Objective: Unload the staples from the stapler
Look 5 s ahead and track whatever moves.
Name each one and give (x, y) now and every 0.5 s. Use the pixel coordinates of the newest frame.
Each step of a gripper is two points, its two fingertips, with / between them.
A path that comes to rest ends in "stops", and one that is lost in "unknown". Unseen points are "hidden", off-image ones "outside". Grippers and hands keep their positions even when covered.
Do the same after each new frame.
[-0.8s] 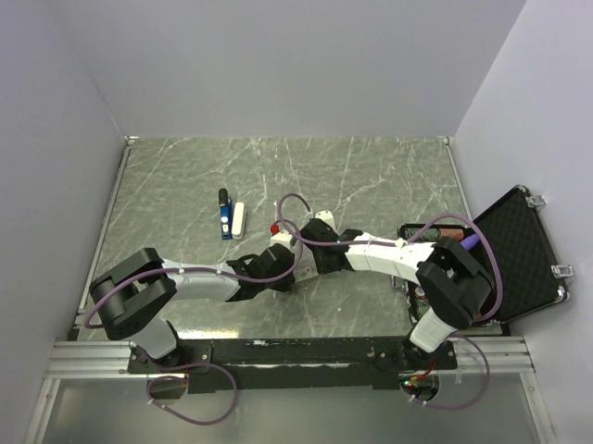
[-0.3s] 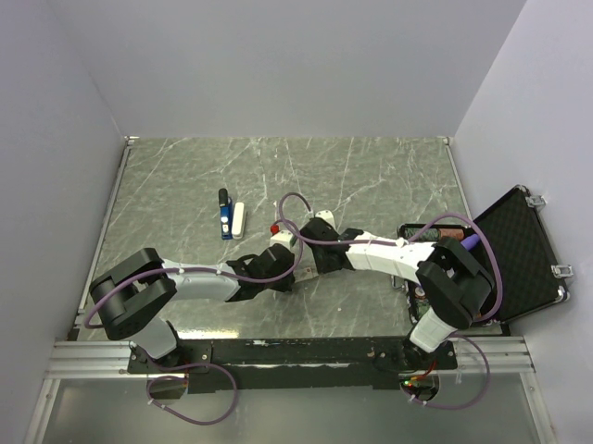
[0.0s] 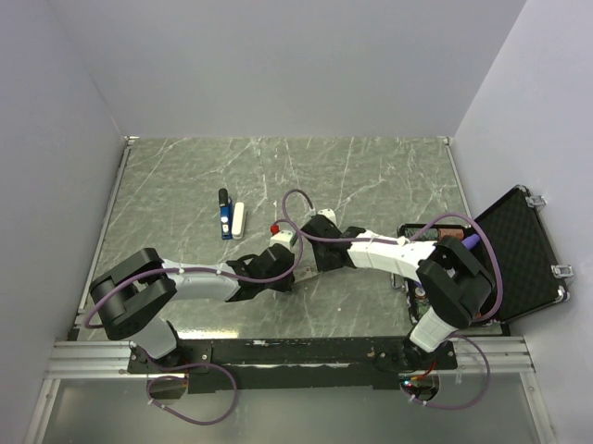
small white staple box: (305, 274) (305, 274) (306, 274) (306, 275) (306, 276) (307, 277) (308, 278) (310, 282) stops
robot's right gripper: (325, 265)/(325, 265) (324, 269)/(324, 269) (326, 269)/(326, 269) (321, 270)/(321, 270) (318, 270)/(318, 270) (318, 276)/(318, 276) (320, 275)/(323, 274) (323, 280)/(328, 279) (326, 278)/(332, 276) (333, 277)/(333, 277) (330, 282)/(330, 282)

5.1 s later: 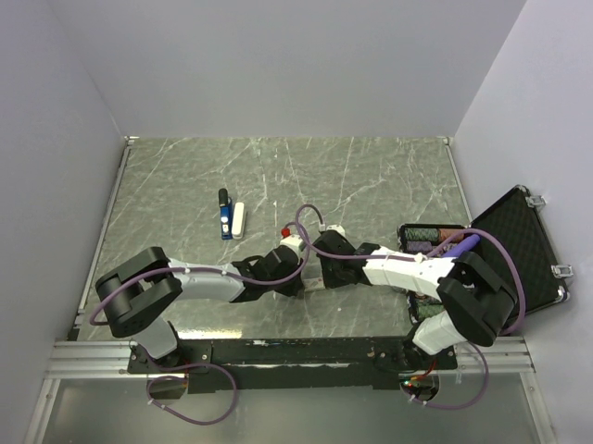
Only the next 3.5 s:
robot's left gripper: (301, 286)/(301, 286) (302, 284)/(302, 284) (302, 284)/(302, 284) (297, 283)/(299, 284) (279, 282)/(290, 285) (263, 254)/(289, 260) (255, 237)/(288, 244) (247, 223)/(282, 229)
robot's right gripper: (330, 282)/(330, 282) (326, 282)/(326, 282) (324, 283)/(324, 283) (322, 281)/(323, 281) (324, 268)/(338, 266) (325, 248)/(355, 242) (332, 231)/(365, 225) (339, 221)/(373, 218)

